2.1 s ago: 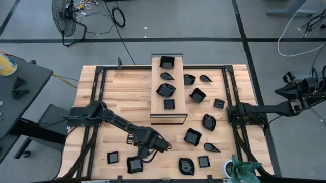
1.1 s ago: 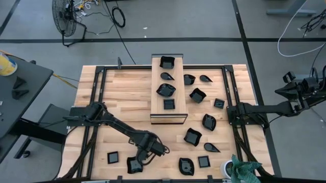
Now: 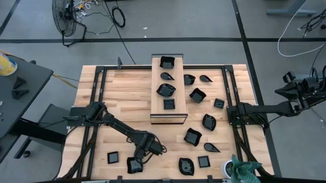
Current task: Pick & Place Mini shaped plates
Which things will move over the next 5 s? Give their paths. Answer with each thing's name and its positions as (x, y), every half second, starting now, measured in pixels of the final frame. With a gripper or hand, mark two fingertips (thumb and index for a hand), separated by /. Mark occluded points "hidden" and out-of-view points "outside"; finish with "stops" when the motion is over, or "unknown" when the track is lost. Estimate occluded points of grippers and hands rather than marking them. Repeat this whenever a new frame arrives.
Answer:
robot's left gripper: (146, 144)/(143, 143) (145, 143)/(144, 143) (145, 143)/(145, 143) (146, 142)/(146, 142) (147, 133)/(146, 133) (151, 106)/(151, 106) (158, 74)/(158, 74) (162, 66)/(162, 66) (170, 73)/(170, 74) stops

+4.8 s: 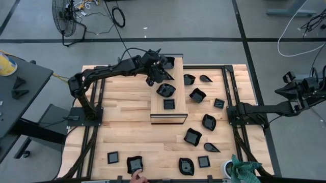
human hand: (131, 178)/(142, 170) (131, 180)/(143, 170) (131, 180)/(143, 170) (131, 180)/(143, 170) (131, 180)/(143, 170) (131, 180)/(143, 170) (129, 179)/(141, 171) (127, 178)/(138, 172) (126, 178)/(134, 173) stops

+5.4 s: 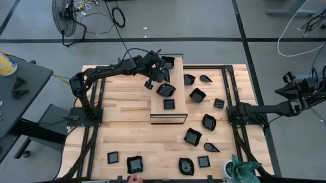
robot's left gripper: (165, 77)/(165, 77) (166, 74)/(166, 74) (167, 76)/(167, 76) (167, 78)/(167, 78) (167, 75)/(167, 75) (165, 73)/(165, 73) (164, 73)/(164, 73) (165, 75)/(165, 75) (166, 76)/(166, 76) (167, 75)/(167, 75) (163, 68)/(163, 68)

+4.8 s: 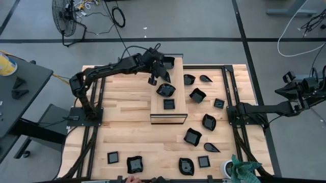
human hand: (126, 181)/(133, 177) outside outside outside outside (139, 182)/(145, 179) (138, 182)/(144, 179) (137, 182)/(143, 178) (136, 181)/(142, 177) (135, 181)/(141, 176) (131, 182)/(135, 180)
robot's left gripper: (166, 69)/(166, 70) (157, 70)/(157, 70) (156, 75)/(156, 75) (161, 77)/(161, 77) (168, 81)/(168, 81) (172, 81)/(172, 81) (170, 81)/(170, 81) (170, 81)/(170, 82) (171, 80)/(171, 80) (171, 75)/(171, 75) (169, 69)/(169, 69)

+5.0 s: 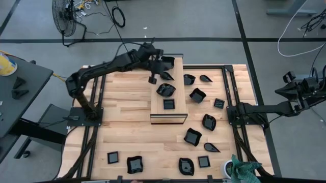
robot's left gripper: (169, 69)/(169, 69) (157, 78)/(157, 79) (146, 92)/(146, 97) (134, 110)/(131, 118) (116, 132)/(112, 140) (111, 142)/(107, 150) (111, 145)/(107, 152) (113, 146)/(110, 153) (114, 150)/(112, 157) (114, 153)/(113, 159) (112, 156)/(111, 159)

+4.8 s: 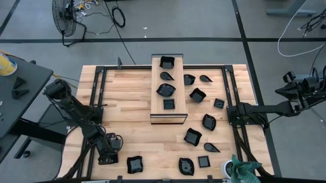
small black square plate: (113, 158) (111, 160) (109, 162) (110, 164) (130, 150) (148, 119) (153, 101) (163, 99) (169, 100) stops
robot's left gripper: (114, 155)/(113, 158) (111, 157)/(111, 158) (110, 159)/(110, 159) (110, 161)/(110, 161) (128, 147)/(128, 147) (145, 119)/(145, 119) (149, 102)/(149, 102) (160, 98)/(160, 98) (165, 100)/(165, 100) stops

